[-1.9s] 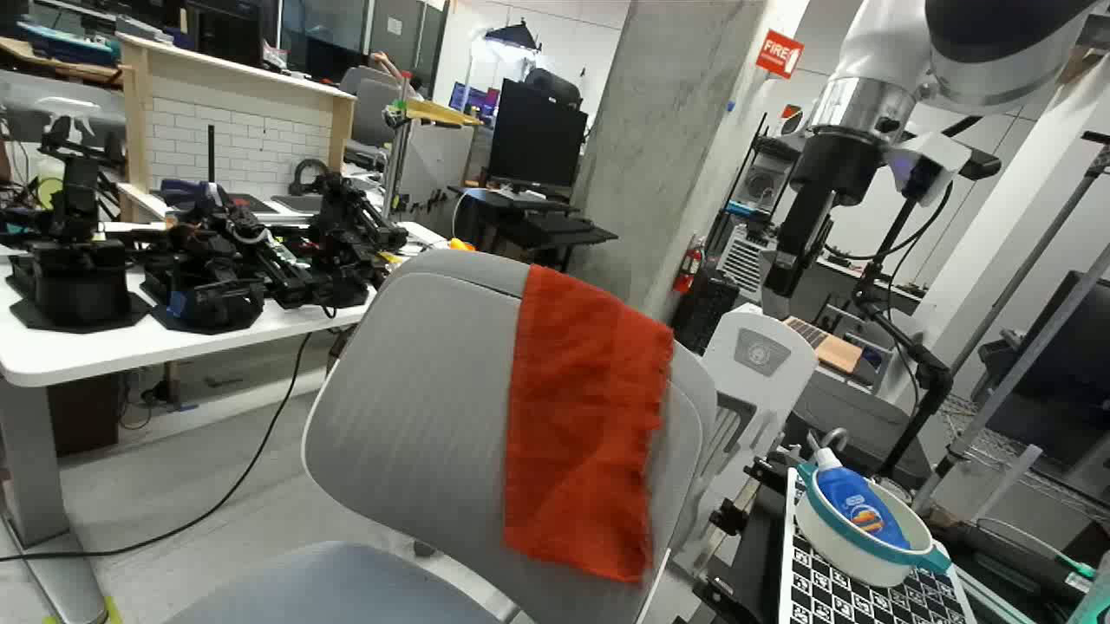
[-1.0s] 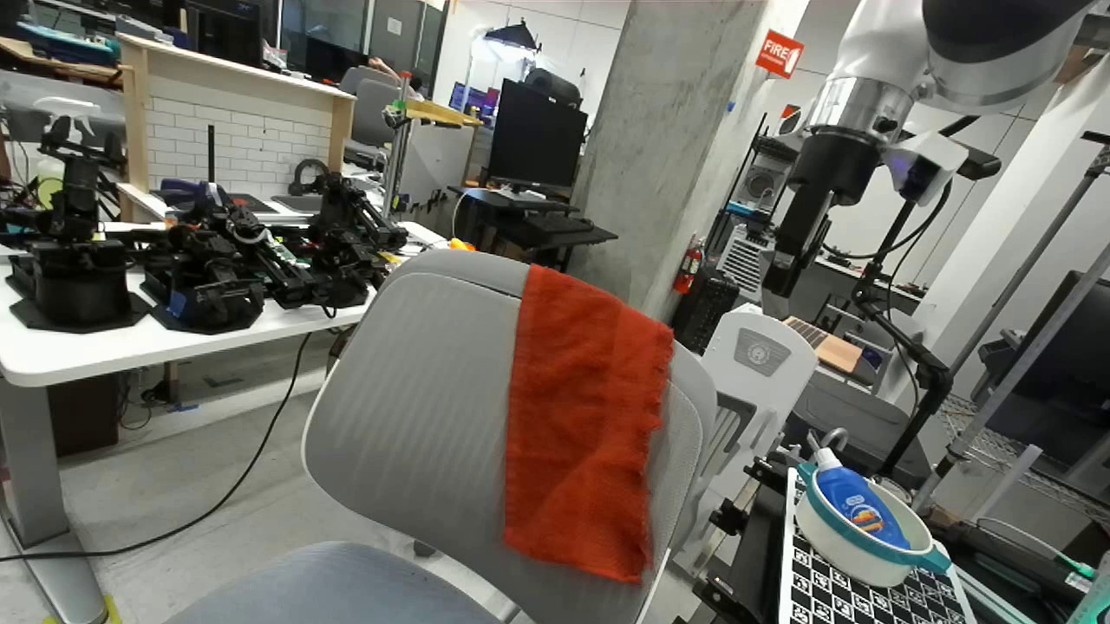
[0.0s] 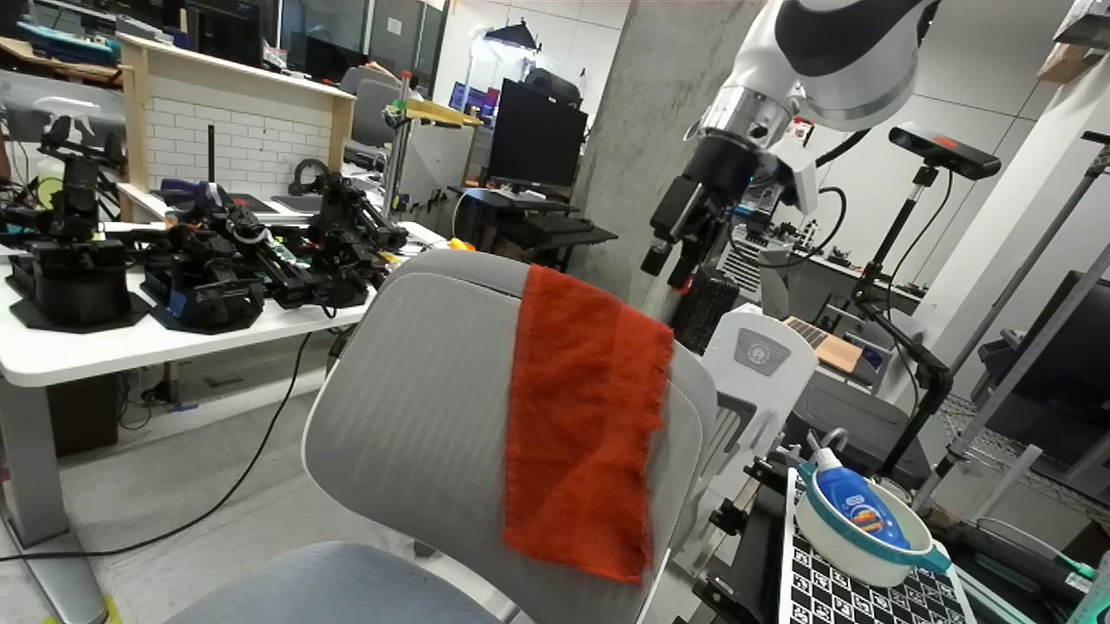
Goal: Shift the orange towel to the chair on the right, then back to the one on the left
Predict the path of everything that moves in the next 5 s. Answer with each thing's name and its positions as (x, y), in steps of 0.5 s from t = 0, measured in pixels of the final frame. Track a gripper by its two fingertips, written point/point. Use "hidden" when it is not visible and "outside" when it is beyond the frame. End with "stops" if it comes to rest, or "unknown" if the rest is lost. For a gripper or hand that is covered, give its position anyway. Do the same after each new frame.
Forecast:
orange towel: (586, 421) (586, 421) (587, 421) (590, 421) (599, 420) (608, 419) (618, 417) (629, 414) stops
gray mesh office chair: (480, 463) (480, 463) (481, 463) (483, 463) (490, 465) (497, 466) (506, 468) (516, 469) stops
gripper: (675, 288)/(651, 276) (635, 309)/(602, 299) (618, 336)/(595, 332) (604, 334)/(598, 333) (609, 335)/(603, 335) (624, 332)/(620, 333) (652, 322)/(643, 327) (690, 285)/(674, 297) (693, 295)/(686, 302) (703, 310)/(693, 322) (698, 322)/(692, 329)

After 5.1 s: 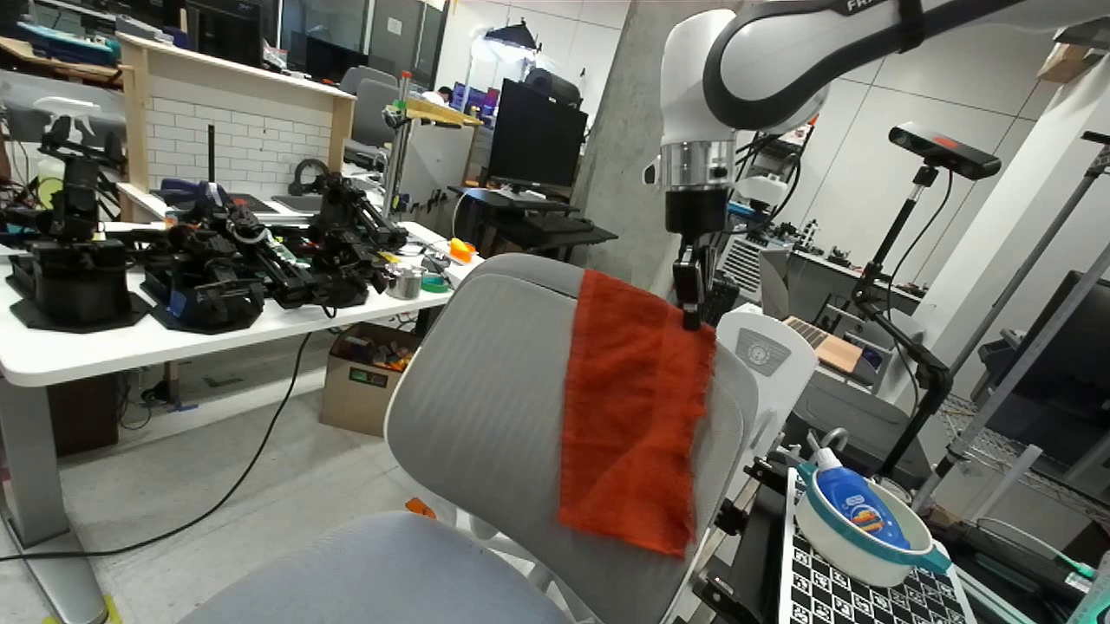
orange towel: (635, 411) (638, 401) (649, 376) (667, 335) (669, 327) (672, 316) (674, 305) (666, 312) (653, 326) (641, 341) (602, 348)
gripper: (695, 323)/(692, 328) (694, 319)/(693, 321) (696, 277)/(695, 278) (706, 255)/(704, 256) (699, 260)/(696, 261) (714, 226)/(712, 226) (712, 224)/(709, 223) (709, 222)/(706, 221) (675, 250)/(673, 250) (660, 268)/(658, 268) (615, 277)/(613, 278)

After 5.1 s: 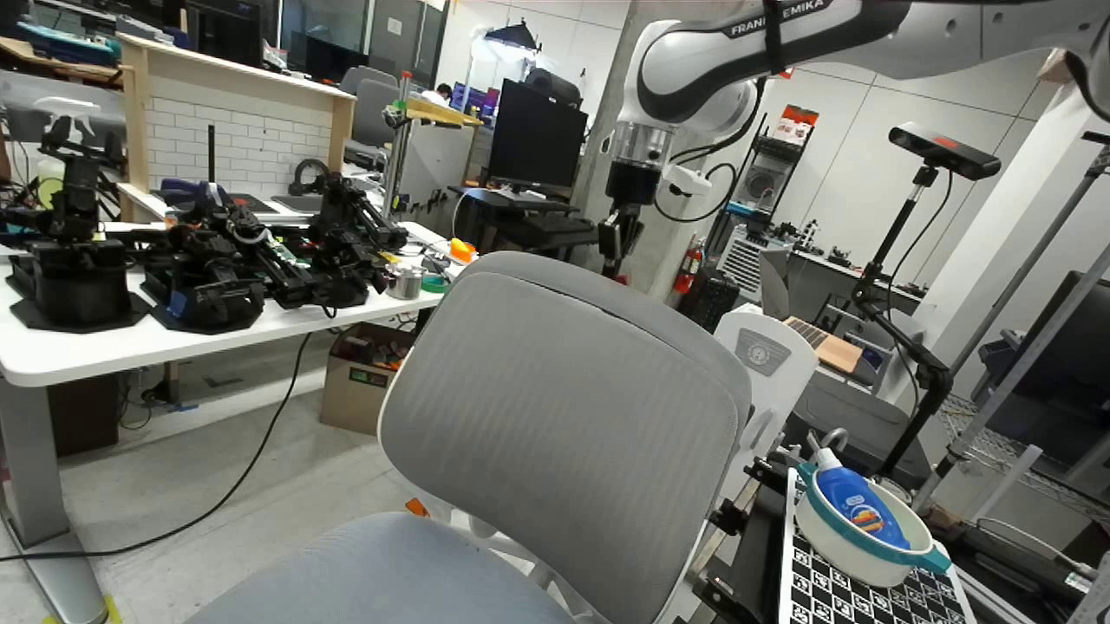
orange towel: (597, 348) hidden hidden hidden hidden hidden hidden hidden (557, 355) stops
gray mesh office chair: (517, 466) (522, 470) (543, 473) (549, 476) (547, 477) (541, 479) (522, 485) (503, 491) (489, 496) stops
gripper: (611, 280)/(609, 281) (618, 300)/(616, 301) (641, 308)/(639, 310) (651, 316)/(649, 318) (652, 318)/(650, 320) (641, 313)/(640, 315) (615, 315)/(614, 318) (612, 315)/(604, 330) (626, 305)/(612, 328) (636, 300)/(621, 320) (639, 300)/(623, 320)

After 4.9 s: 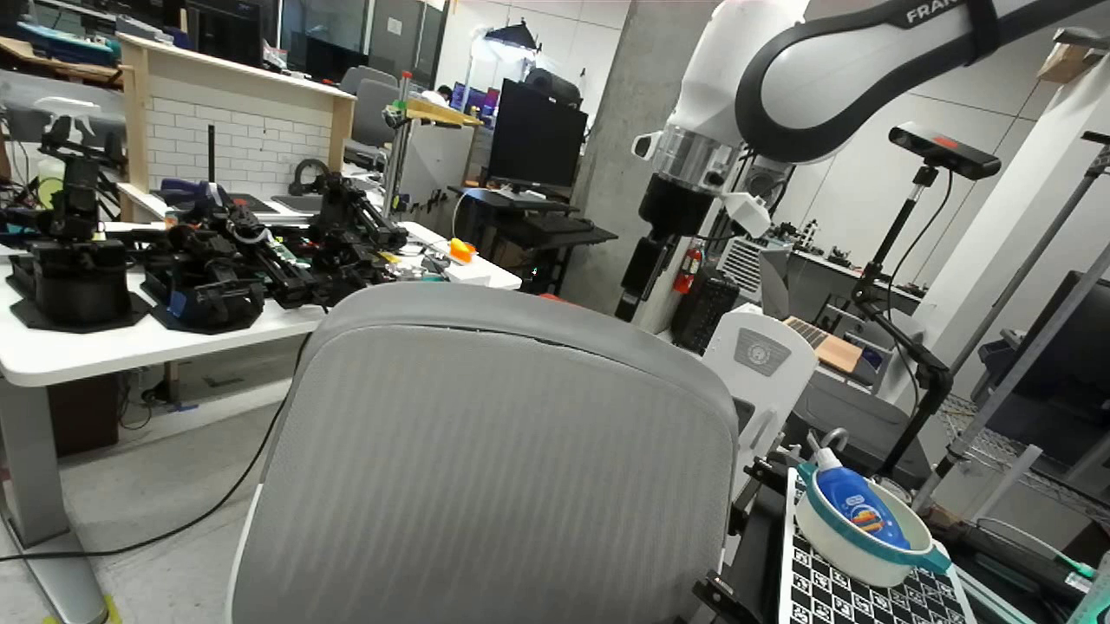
orange towel: (557, 355) (557, 355) (557, 355) (557, 354) (568, 341) (579, 328) (598, 286) (563, 229) (508, 211) (519, 274) (544, 315)
gripper: (639, 299)/(623, 318) (621, 292)/(601, 308) (591, 298)/(569, 313) (574, 314)/(559, 323) (567, 320)/(565, 321) (584, 285)/(582, 286) (598, 226)/(596, 226) (578, 140)/(576, 140) (529, 120)/(527, 120) (525, 228)/(524, 230) (550, 285)/(546, 293)

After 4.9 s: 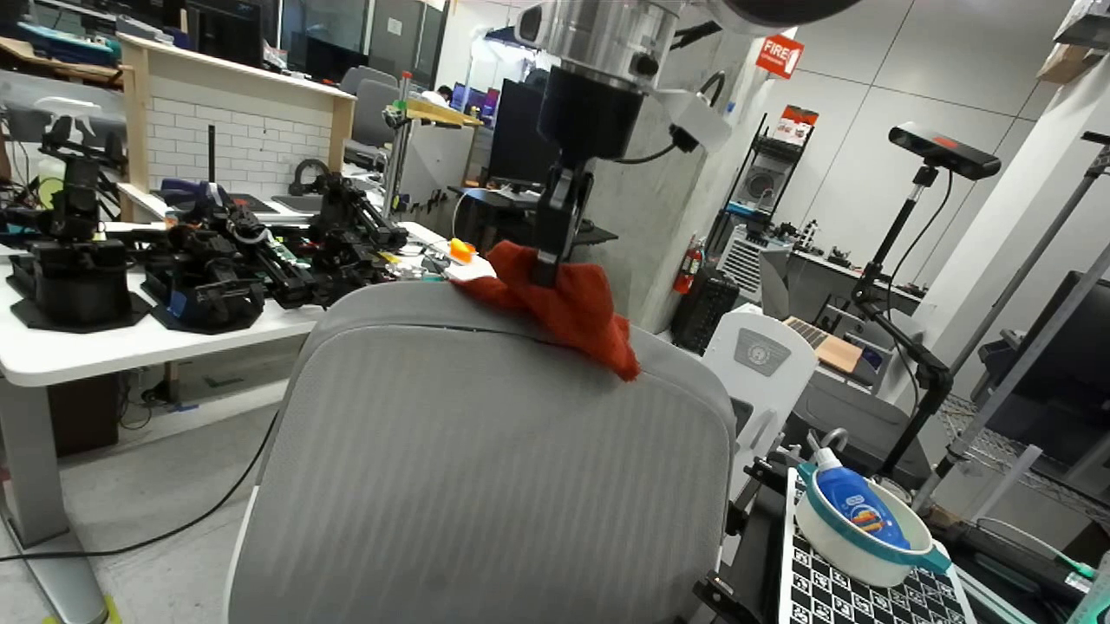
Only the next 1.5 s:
orange towel: (546, 307) (538, 338) stops
gripper: (543, 276)/(542, 279) (570, 294)/(561, 320) (600, 250)/(584, 283) (628, 216)/(613, 237)

